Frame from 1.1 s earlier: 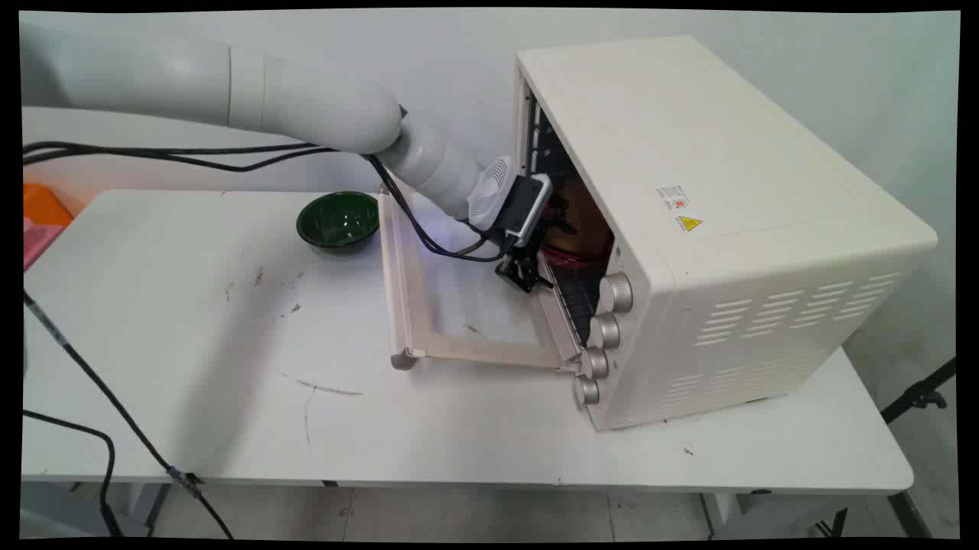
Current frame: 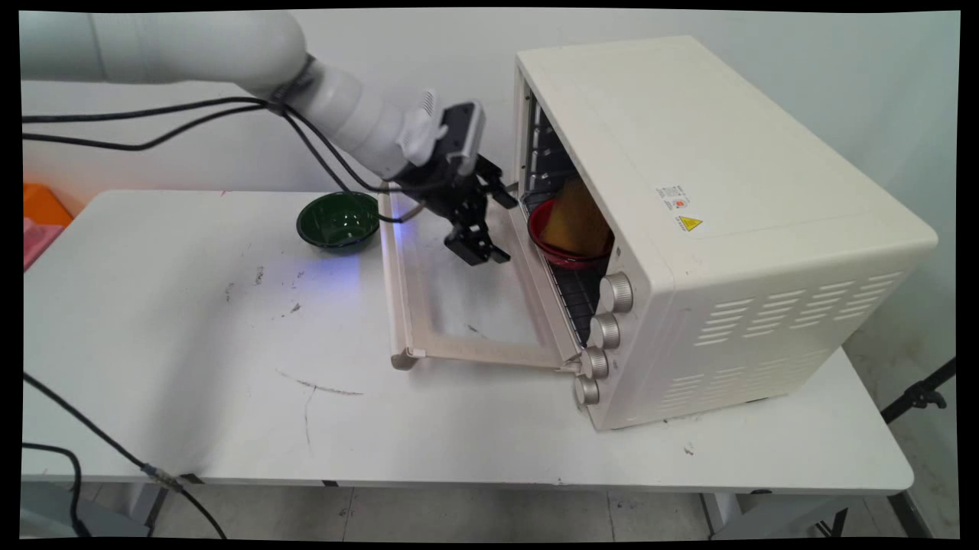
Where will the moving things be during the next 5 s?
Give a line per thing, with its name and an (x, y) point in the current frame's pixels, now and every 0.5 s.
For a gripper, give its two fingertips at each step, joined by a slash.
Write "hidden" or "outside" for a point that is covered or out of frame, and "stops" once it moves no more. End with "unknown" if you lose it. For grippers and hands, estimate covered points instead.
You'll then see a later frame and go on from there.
black robot gripper: (506, 258)/(514, 205) (470, 242)/(470, 193) (417, 245)/(416, 199) (398, 256)/(398, 222) (385, 268)/(387, 248) (371, 280)/(376, 273) (384, 292)/(388, 286) (402, 302)/(405, 295) (416, 304)/(419, 298) (424, 292)/(427, 286) (430, 283)/(433, 277)

